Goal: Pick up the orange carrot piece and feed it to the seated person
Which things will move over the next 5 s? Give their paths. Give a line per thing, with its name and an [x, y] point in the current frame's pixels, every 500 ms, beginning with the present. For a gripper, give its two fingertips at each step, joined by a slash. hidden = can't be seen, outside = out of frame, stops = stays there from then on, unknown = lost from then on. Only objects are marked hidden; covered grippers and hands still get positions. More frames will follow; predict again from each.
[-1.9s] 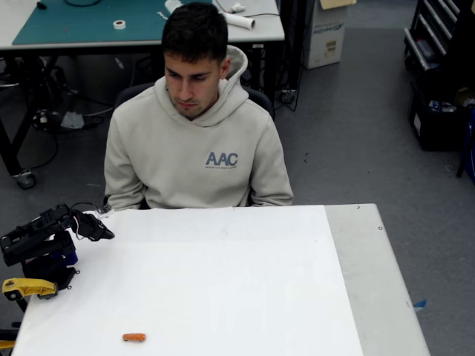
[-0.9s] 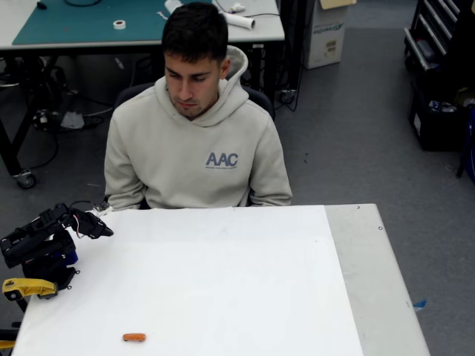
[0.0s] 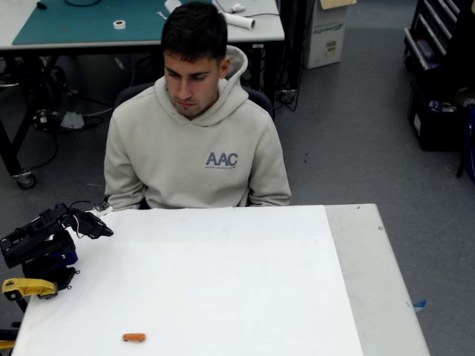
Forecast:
gripper: [114, 234]/[114, 234] [114, 234]/[114, 234] [114, 233]/[114, 233] [115, 235]/[115, 235] [125, 232]/[125, 232] [138, 257]/[138, 257] [129, 291]/[129, 291] [121, 318]/[121, 318] [124, 324]/[124, 324] [127, 324]/[125, 329] [127, 325]/[123, 335]

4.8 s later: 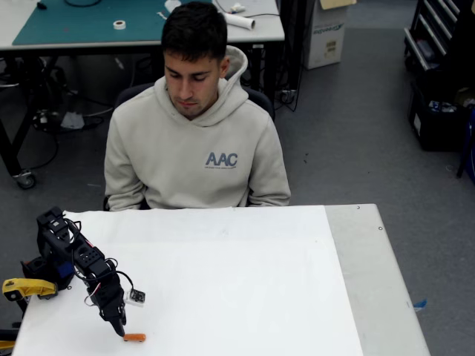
orange carrot piece: [134, 337] [134, 337] [134, 339] [134, 338] [144, 335] [181, 289] [199, 199] [193, 145] [190, 132] [189, 121] [189, 118]
gripper: [127, 325]/[124, 335] [126, 328]/[123, 339] [131, 338]/[127, 348] [129, 336]/[127, 340] [135, 336]/[134, 339] [180, 297]/[181, 298] [204, 197]/[205, 195] [201, 154]/[201, 151] [194, 136]/[194, 133] [197, 129]/[197, 126] [195, 121]/[194, 119]

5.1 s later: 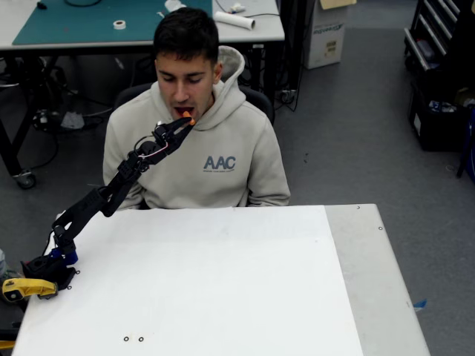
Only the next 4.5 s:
orange carrot piece: [189, 118] [184, 113] [183, 112] [183, 111] stops
gripper: [194, 120]/[193, 118] [188, 114]/[187, 112] [188, 114]/[187, 111] [201, 126]/[197, 119] [225, 167]/[225, 167] [210, 178]/[210, 178] [177, 186]/[177, 186] [139, 179]/[139, 179] [126, 202]/[126, 202] [114, 219]/[114, 219]

